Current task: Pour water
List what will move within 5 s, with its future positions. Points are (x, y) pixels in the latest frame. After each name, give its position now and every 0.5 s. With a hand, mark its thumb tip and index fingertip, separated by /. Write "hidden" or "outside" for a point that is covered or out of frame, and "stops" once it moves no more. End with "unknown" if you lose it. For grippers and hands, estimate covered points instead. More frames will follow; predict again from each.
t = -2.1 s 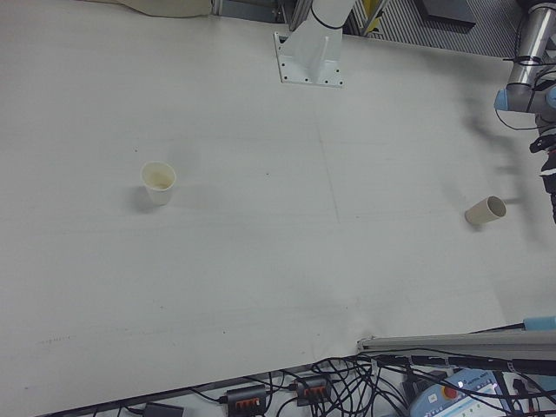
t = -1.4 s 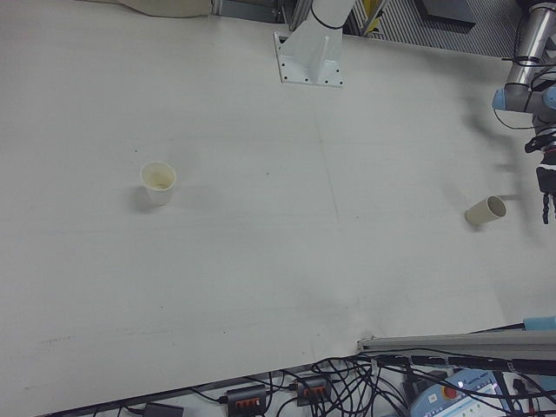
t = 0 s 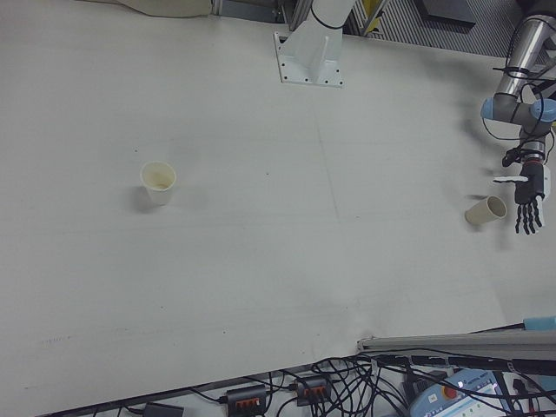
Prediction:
beige paper cup: (486, 210) (486, 210) (486, 210) (486, 210) (486, 210) (486, 210) (487, 210) (491, 210) (498, 211) (505, 211) (511, 211)
right robot hand: (493, 180)/(541, 226) (487, 182)/(531, 231) (480, 184)/(520, 236) (474, 187)/(510, 240) (473, 192)/(502, 235) (472, 198)/(495, 228) (472, 203)/(488, 222) (476, 203)/(489, 219) (483, 203)/(498, 219) (490, 203)/(507, 220) (496, 203)/(512, 219)

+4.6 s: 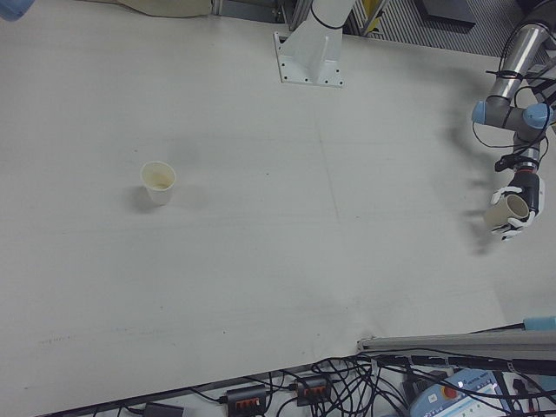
beige paper cup: (506, 211) (511, 210) (516, 210) (521, 209) (524, 209) (528, 208) (529, 207) (529, 206) (528, 205) stops
left robot hand: outside outside outside outside outside (70, 141)/(0, 224) (55, 147)/(0, 232) (46, 156)/(2, 239) (60, 163)/(7, 240) (75, 169)/(13, 241) (92, 160)/(30, 228)
right robot hand: (492, 203)/(508, 220) (497, 203)/(513, 219) (502, 202)/(518, 219) (506, 201)/(523, 218) (510, 200)/(527, 217) (514, 199)/(531, 216) (516, 199)/(533, 215) (516, 197)/(532, 214) (516, 196)/(531, 212) (516, 194)/(530, 211) (520, 193)/(534, 210)

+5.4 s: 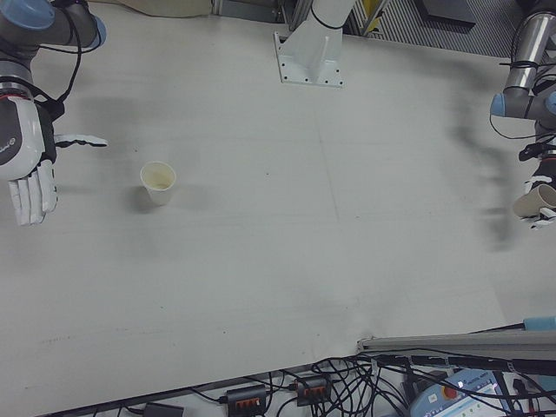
beige paper cup: (536, 202) (536, 202) (536, 202) (537, 201) (538, 199) (539, 198) (539, 196) (540, 195) (543, 194) (548, 193) (553, 191)
left robot hand: (107, 144)/(51, 209) (104, 152)/(47, 224) (101, 159)/(42, 238) (137, 150)/(91, 224) (143, 151)/(103, 224) (138, 155)/(100, 228) (143, 153)/(109, 226) (148, 151)/(118, 225) (152, 148)/(123, 221) (155, 144)/(121, 213) (157, 140)/(119, 205)
right robot hand: (526, 193)/(540, 209) (526, 193)/(540, 209) (526, 193)/(540, 209) (527, 192)/(542, 209) (528, 190)/(543, 207) (529, 189)/(544, 205) (529, 188)/(544, 204) (530, 187)/(545, 202) (533, 185)/(546, 201) (539, 183)/(550, 200) (545, 181)/(554, 199)

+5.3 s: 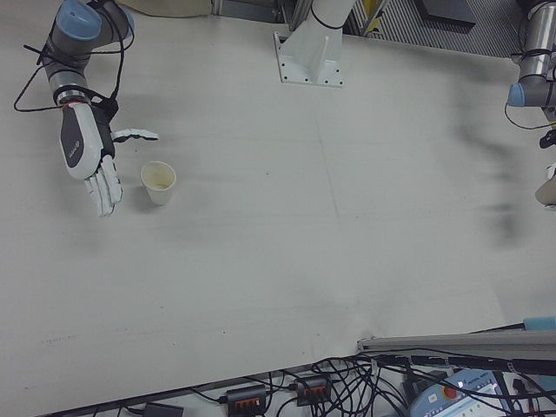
left robot hand: (158, 137)/(118, 201) (143, 140)/(101, 201) (131, 143)/(87, 201) (137, 144)/(96, 204) (143, 146)/(103, 207) (150, 149)/(109, 210) (155, 153)/(112, 213) (155, 159)/(113, 218) (162, 161)/(121, 221) (169, 163)/(130, 224) (176, 166)/(140, 228)

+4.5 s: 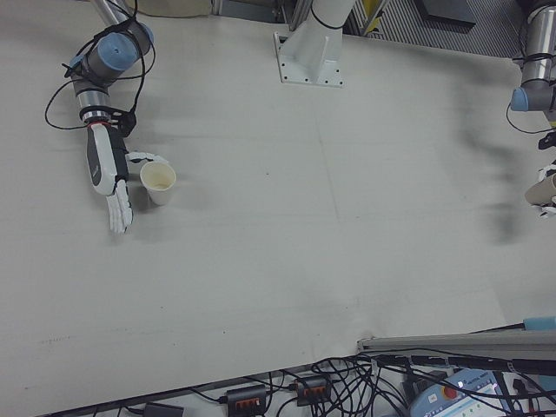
white paper cup: (158, 182) (160, 183) (164, 183) (169, 183) (173, 183) (175, 181) (176, 179) (177, 175) (177, 170) (190, 164) (234, 154)
beige paper cup: (547, 190) (547, 190) (547, 190) (547, 190) (547, 190) (547, 190) (547, 190) (547, 190) (547, 190) (543, 189) (530, 186)
left robot hand: (169, 163)/(129, 224) (176, 166)/(139, 228) (183, 166)/(150, 229) (190, 165)/(162, 228) (197, 164)/(174, 227) (198, 162)/(179, 222) (197, 160)/(181, 215) (198, 156)/(181, 205) (199, 151)/(180, 195) (214, 146)/(194, 185) (260, 140)/(246, 177)
right robot hand: (538, 181)/(553, 199) (538, 181)/(552, 199) (538, 181)/(552, 199) (538, 181)/(552, 199) (538, 181)/(552, 199) (538, 181)/(552, 199) (538, 182)/(552, 200) (538, 181)/(552, 200) (538, 181)/(552, 199) (534, 180)/(547, 198) (520, 176)/(531, 195)

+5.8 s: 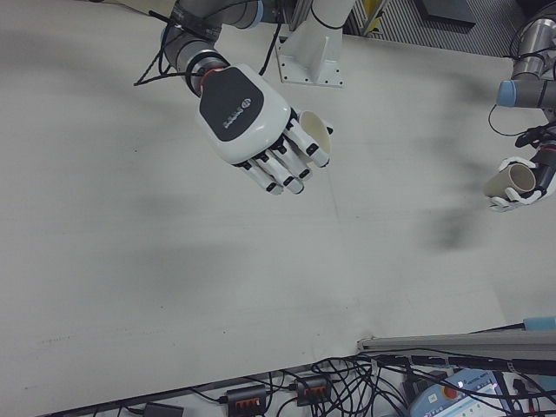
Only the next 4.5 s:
white paper cup: (301, 139) (326, 137) (351, 135) (370, 125) (352, 81) (320, 45) (304, 50) (291, 65) (291, 83) (296, 101)
beige paper cup: (510, 182) (455, 166) (399, 151) (350, 138) (340, 141) (366, 167) (383, 164) (398, 155) (390, 143) (373, 128)
left robot hand: (332, 130)/(326, 163) (354, 127)/(356, 153) (377, 124)/(386, 144) (395, 111)/(411, 125) (385, 57)/(406, 72) (358, 23)/(378, 36) (340, 32)/(359, 46) (324, 50)/(341, 65) (321, 68)/(338, 85) (324, 88)/(340, 104)
right robot hand: (500, 169)/(507, 189) (445, 153)/(449, 172) (391, 137)/(390, 155) (342, 123)/(338, 140) (333, 125)/(328, 143) (358, 151)/(357, 171) (375, 148)/(376, 169) (391, 140)/(392, 159) (383, 128)/(384, 146) (365, 114)/(365, 132)

